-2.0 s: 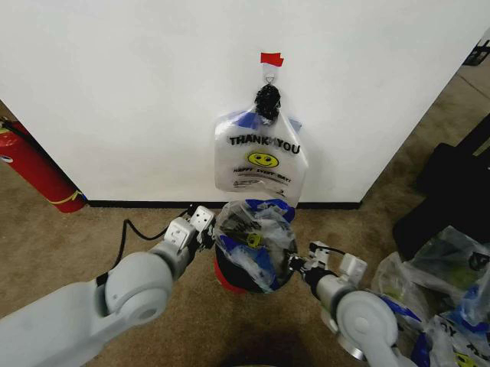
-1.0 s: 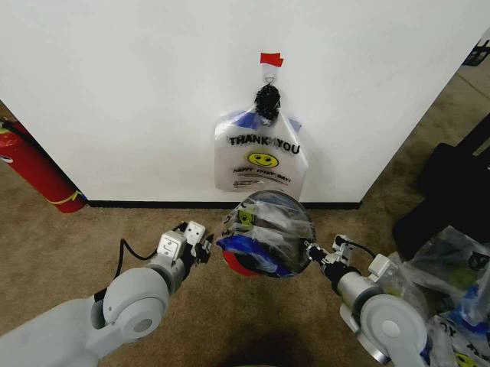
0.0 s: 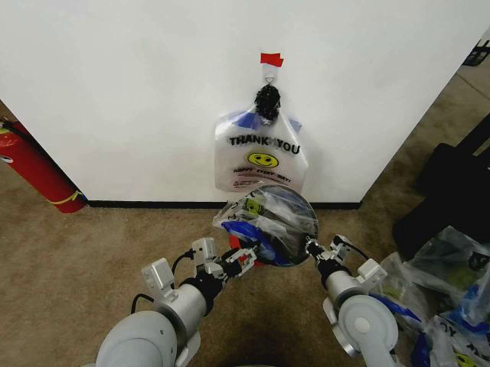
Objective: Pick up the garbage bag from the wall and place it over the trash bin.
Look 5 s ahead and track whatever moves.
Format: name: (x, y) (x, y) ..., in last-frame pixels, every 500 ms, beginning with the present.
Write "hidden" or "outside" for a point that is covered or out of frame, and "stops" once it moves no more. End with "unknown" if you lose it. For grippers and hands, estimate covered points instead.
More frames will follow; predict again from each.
clear plastic garbage bag with blue trim: (267, 226) (263, 229) (262, 230) (267, 229) (267, 232) (269, 235) (273, 236) (277, 236) (276, 240) (276, 241) (272, 239)
black and red trash bin: (274, 226) (271, 230) (270, 231) (276, 228) (274, 232) (273, 234) (277, 235) (280, 235) (277, 239) (278, 240) (274, 239)
robot's left gripper: (243, 251) (248, 247) (247, 246) (237, 271) (233, 279) (232, 275) (227, 279) (227, 259) (255, 240) (270, 237) (280, 236)

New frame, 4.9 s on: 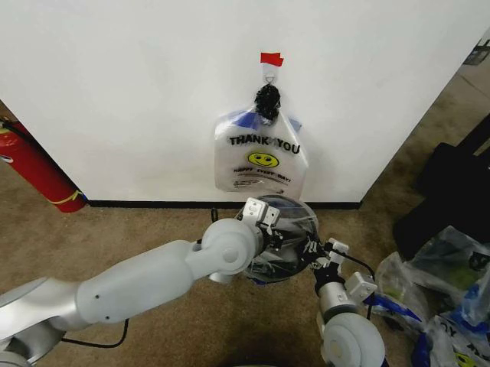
clear plastic garbage bag with blue trim: (273, 239) (271, 240) (266, 239) (261, 240) (263, 241) (265, 242) (266, 241) (269, 241) (269, 240) (268, 238) (271, 237)
black and red trash bin: (274, 239) (273, 239) (269, 239) (264, 240) (266, 242) (268, 242) (269, 241) (270, 241) (270, 240) (270, 238) (273, 237)
robot's left gripper: (276, 234) (287, 236) (279, 243) (274, 242) (277, 243) (288, 230) (273, 236) (278, 232) (279, 246) (276, 253) (284, 249)

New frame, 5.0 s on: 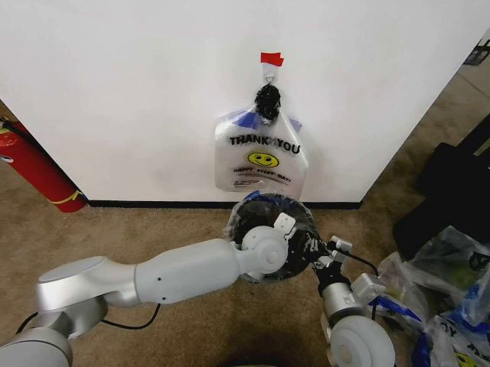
robot's left gripper: (284, 249) (289, 230) (261, 229) (240, 220) (231, 216) (229, 214) (231, 213) (226, 211) (224, 206) (217, 202) (212, 202)

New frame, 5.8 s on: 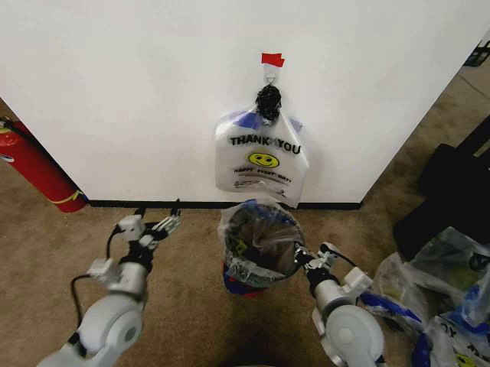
clear plastic garbage bag with blue trim: (260, 245) (257, 254) (254, 260) stops
black and red trash bin: (263, 248) (259, 257) (257, 263) stops
robot's left gripper: (158, 208) (145, 231) (139, 229) (144, 233) (140, 234) (149, 233) (152, 228) (150, 228) (151, 226) (155, 230) (160, 234)
robot's right gripper: (298, 244) (291, 251) (290, 251) (290, 251) (292, 252) (329, 233) (360, 235) (374, 233) (371, 233) (363, 236) (360, 236)

